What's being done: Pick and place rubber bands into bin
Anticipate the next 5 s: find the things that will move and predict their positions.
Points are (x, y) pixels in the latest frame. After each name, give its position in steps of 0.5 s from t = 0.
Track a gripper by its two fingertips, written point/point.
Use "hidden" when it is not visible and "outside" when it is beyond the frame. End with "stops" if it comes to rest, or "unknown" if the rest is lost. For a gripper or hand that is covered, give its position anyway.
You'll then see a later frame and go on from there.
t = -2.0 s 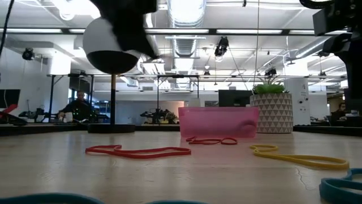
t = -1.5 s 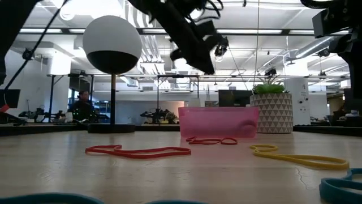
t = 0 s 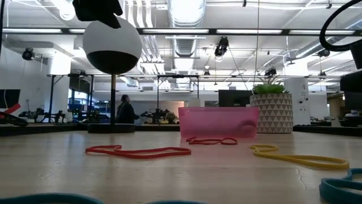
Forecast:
robot's left gripper: (120, 26)/(122, 14) (120, 28)/(121, 17) (120, 27)/(122, 16) (121, 27)/(123, 15) (122, 26)/(124, 14) (123, 26)/(123, 14) (117, 29)/(117, 17) (58, 44)/(58, 32) outside outside outside
robot's right gripper: outside outside outside outside outside (241, 64)/(241, 64) (219, 90)/(222, 92) (220, 74)/(222, 76) (234, 88)/(234, 88) (225, 82)/(226, 83) (224, 82)/(227, 84)

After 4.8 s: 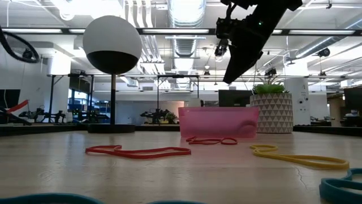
robot's left gripper: outside outside outside outside outside outside outside (7, 103)/(7, 103) (163, 58)/(163, 58) (204, 66)/(205, 66) (200, 74)/(205, 73)
robot's right gripper: (225, 82)/(226, 83) (224, 82)/(227, 84) (224, 82)/(227, 84) (224, 82)/(227, 84) (224, 82)/(227, 84) (225, 83)/(228, 85) (228, 87)/(231, 88) (231, 86)/(234, 88) (264, 69)/(265, 72) (280, 73)/(283, 76) (284, 74)/(285, 77)

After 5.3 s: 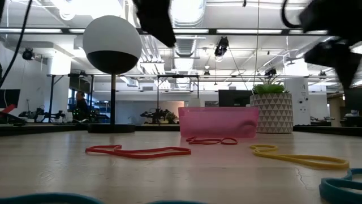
robot's left gripper: (174, 48)/(176, 45) (132, 49)/(132, 43) (133, 54)/(134, 47) (136, 51)/(137, 45) (138, 49)/(139, 42) (138, 49)/(139, 42) (138, 46)/(139, 39) (137, 47)/(138, 39) (137, 47)/(139, 40) (128, 42)/(124, 36) (120, 76)/(106, 72)
robot's right gripper: outside/(347, 89) outside outside outside outside outside (281, 65)/(281, 65) (230, 81)/(230, 81) (220, 95)/(222, 96) (234, 65)/(231, 69) (259, 63)/(252, 67)

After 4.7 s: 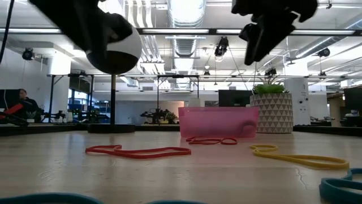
red rubber band: (139, 151) (139, 151) (139, 151) (139, 151) (141, 150) (144, 148) (146, 147) (148, 148) (164, 123) (197, 82) hidden
robot's left gripper: (105, 57)/(93, 50) (118, 93)/(102, 91) (118, 137)/(102, 138) (130, 141)/(119, 143) (119, 149)/(105, 149) (123, 158)/(111, 160) (143, 156)/(136, 158) (139, 157)/(139, 157) (166, 120)/(166, 120) (205, 61)/(205, 61) (206, 56)/(206, 56)
robot's right gripper: (253, 62)/(246, 65) (260, 63)/(253, 67) (274, 68)/(265, 71) (271, 67)/(262, 70) (269, 67)/(262, 70) (270, 70)/(263, 72) (278, 81)/(270, 82) (276, 81)/(269, 82) (275, 80)/(268, 81) (278, 79)/(272, 80) (283, 62)/(280, 66)

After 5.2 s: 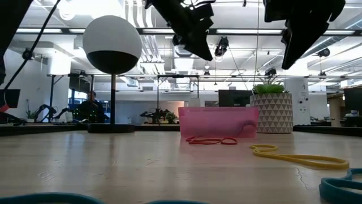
red rubber band: (212, 141) (212, 141) (212, 141) (212, 141) (212, 141) (212, 141) (211, 138) (210, 121) (206, 86) hidden hidden
robot's left gripper: (209, 57)/(210, 57) (189, 60)/(189, 58) (142, 70)/(140, 67) (109, 67)/(110, 63) (109, 63)/(111, 59) (113, 62)/(114, 59) (113, 62)/(114, 59) (113, 62)/(114, 59) (116, 60)/(118, 58) (87, 63)/(83, 59) outside
robot's right gripper: (286, 67)/(284, 70) (267, 71)/(261, 73) (266, 112)/(251, 115) (233, 129)/(229, 130) (226, 133)/(223, 134) (230, 142)/(228, 142) (227, 146)/(226, 146) (211, 85)/(211, 85) (207, 68)/(207, 68) (207, 77)/(210, 79) (211, 67)/(211, 70)

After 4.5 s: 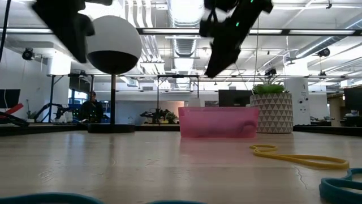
robot's left gripper: (87, 63)/(83, 59) outside outside outside outside outside outside (171, 41)/(171, 41) (211, 85)/(213, 84) (195, 65)/(200, 61) (153, 37)/(154, 24)
robot's right gripper: (207, 77)/(210, 79) (211, 67)/(211, 70) (207, 68)/(207, 70) (205, 67)/(207, 70) (207, 70)/(209, 73) (207, 70)/(209, 73) (212, 73)/(213, 76) (242, 65)/(242, 67) (274, 64)/(274, 69) (314, 62)/(296, 68) outside

